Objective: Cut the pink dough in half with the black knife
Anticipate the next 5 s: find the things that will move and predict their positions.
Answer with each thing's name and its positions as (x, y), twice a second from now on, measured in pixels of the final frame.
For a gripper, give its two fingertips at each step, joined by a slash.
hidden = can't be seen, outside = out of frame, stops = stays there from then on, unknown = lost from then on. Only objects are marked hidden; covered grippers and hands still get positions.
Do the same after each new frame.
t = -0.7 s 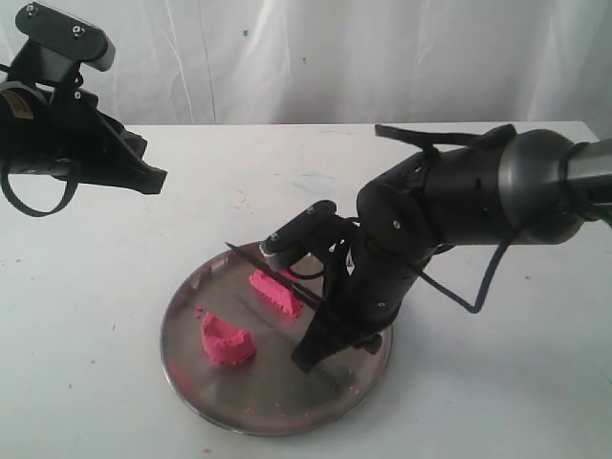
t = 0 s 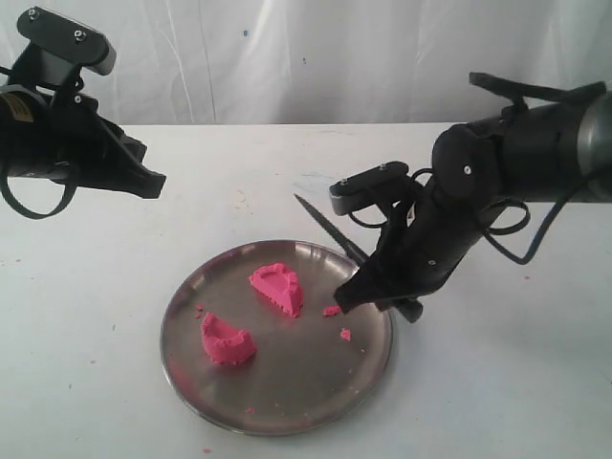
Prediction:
black knife: (359, 256) (342, 274) (329, 288) (323, 297) (321, 298) (321, 296) stops
robot's left gripper: (141, 155)/(145, 157) (141, 156)/(144, 157) (141, 156)/(144, 157) (140, 157)/(144, 158) (140, 159)/(144, 160) (140, 161)/(144, 162) (125, 179)/(128, 180) outside/(0, 233) outside outside outside
robot's right gripper: (377, 304)/(390, 296) (360, 331)/(373, 325) (344, 338)/(362, 328) (341, 309)/(363, 296) outside (323, 443)/(323, 443) (339, 298)/(339, 298) (497, 195)/(497, 195) (587, 32)/(587, 32) outside outside

